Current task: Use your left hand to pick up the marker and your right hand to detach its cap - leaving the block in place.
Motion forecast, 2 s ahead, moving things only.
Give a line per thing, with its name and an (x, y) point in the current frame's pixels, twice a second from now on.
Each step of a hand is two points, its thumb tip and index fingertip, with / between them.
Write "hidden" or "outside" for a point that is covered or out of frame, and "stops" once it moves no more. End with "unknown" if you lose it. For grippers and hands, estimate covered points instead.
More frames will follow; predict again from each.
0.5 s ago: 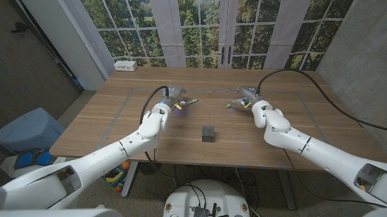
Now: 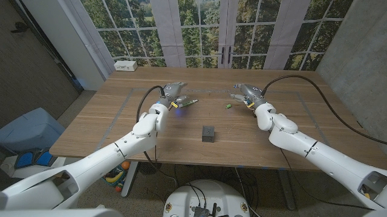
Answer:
left robot hand: (189, 97)/(186, 84) (189, 88)/(185, 78) (187, 83)/(183, 75) (184, 79)/(183, 72) (181, 77)/(180, 71)
right robot hand: (230, 95)/(235, 86) (230, 84)/(236, 80) (239, 81)/(237, 76) (245, 77)/(242, 72) (248, 77)/(244, 72)

